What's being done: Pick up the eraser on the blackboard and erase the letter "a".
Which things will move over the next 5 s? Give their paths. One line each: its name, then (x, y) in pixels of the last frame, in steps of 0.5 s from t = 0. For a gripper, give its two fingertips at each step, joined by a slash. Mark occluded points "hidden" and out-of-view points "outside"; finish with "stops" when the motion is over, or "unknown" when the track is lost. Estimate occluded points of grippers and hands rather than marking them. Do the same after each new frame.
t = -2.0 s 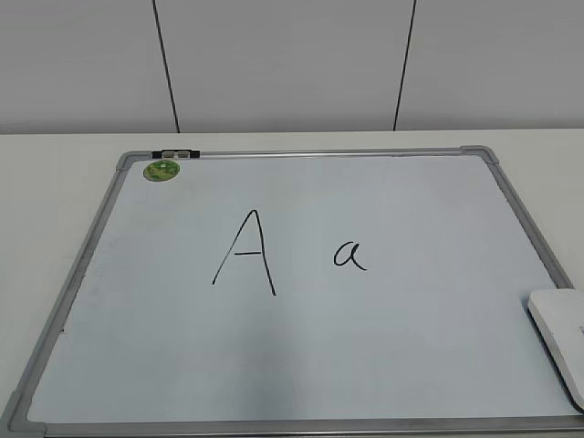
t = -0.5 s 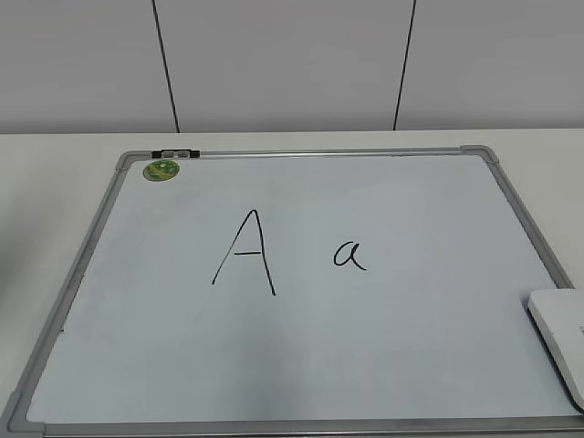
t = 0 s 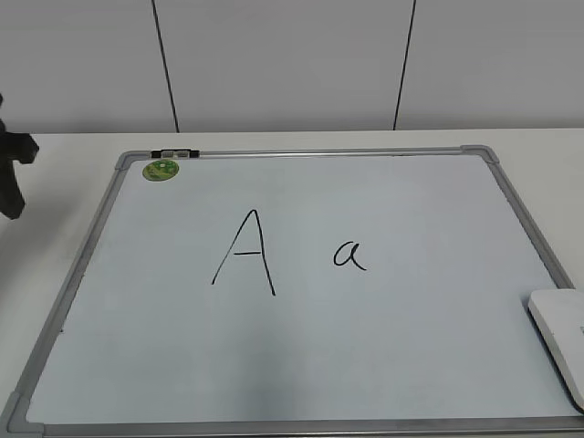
robot's left gripper: outside/(19, 210) (43, 219)/(63, 217) (72, 221)/(91, 219) (74, 239)/(92, 237) (78, 240)/(91, 239) (83, 240)/(88, 240) stops
robot's right gripper: outside outside outside outside outside outside outside outside outside (565, 332)/outside (546, 341)/outside

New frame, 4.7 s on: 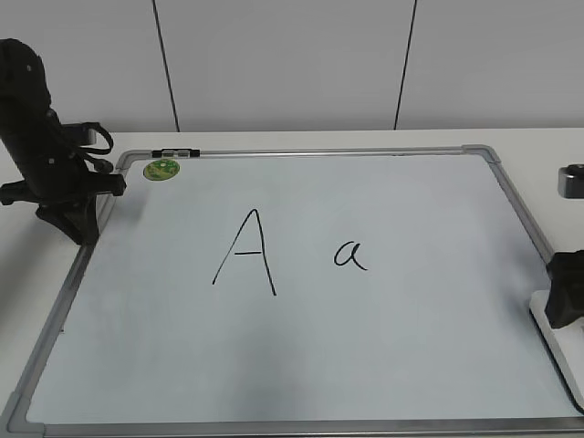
white board eraser: (577, 349) (577, 349) (577, 349) (577, 349) (526, 313) (473, 276) (422, 247) (391, 261) (373, 269) (362, 274) (373, 265)
robot's right gripper: (554, 325)/outside (545, 347)/outside (548, 355)/outside (551, 354)/outside (539, 333)/outside (476, 283)/(522, 278) (392, 244)/(431, 237) (368, 264)/(405, 255) (340, 276)/(378, 263) (336, 280)/(373, 265) (355, 269)/(393, 259)

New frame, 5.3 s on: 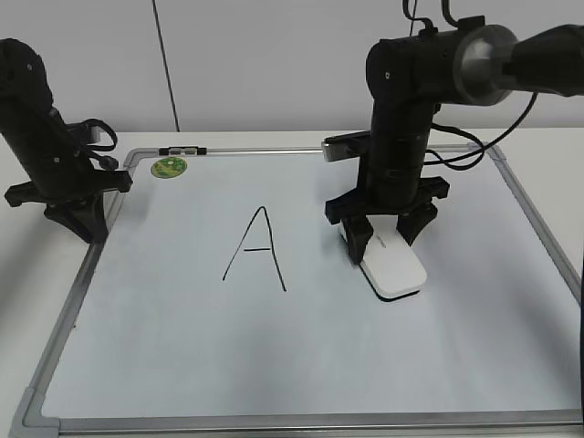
white board eraser: (382, 256) (396, 244) (404, 240) (415, 219) (464, 160) (501, 203) (539, 246) (536, 246) (534, 250) stops
robot's left gripper: (94, 238)/(100, 237) (90, 241)/(95, 240) (88, 241)/(94, 240) (87, 242)/(92, 242) (87, 242)/(92, 242) (87, 242)/(92, 242) (87, 242)/(93, 242) (87, 242)/(93, 242) (87, 242)/(93, 242) (87, 242)/(93, 242) (78, 238)/(94, 237)
robot's right gripper: (360, 257)/(398, 246) (374, 246)/(411, 233) (380, 244)/(417, 232) (385, 215)/(424, 205) (452, 154)/(498, 146) (531, 237)/(581, 234) (513, 249)/(558, 247) (509, 249)/(553, 247) (505, 254)/(549, 252) (503, 261)/(556, 257) (500, 215)/(555, 212)

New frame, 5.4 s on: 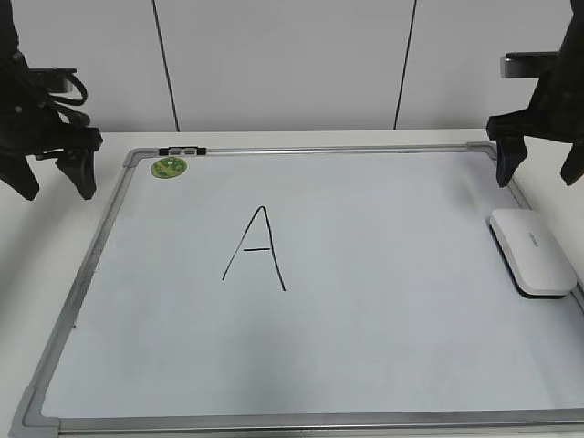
robot's left gripper: (39, 198)/(87, 197) (19, 161)/(64, 159) outside/(39, 66) outside outside outside outside outside outside stops
robot's right gripper: (506, 185)/(563, 183) (525, 112)/(579, 116) (537, 92)/outside outside outside outside outside outside outside outside outside

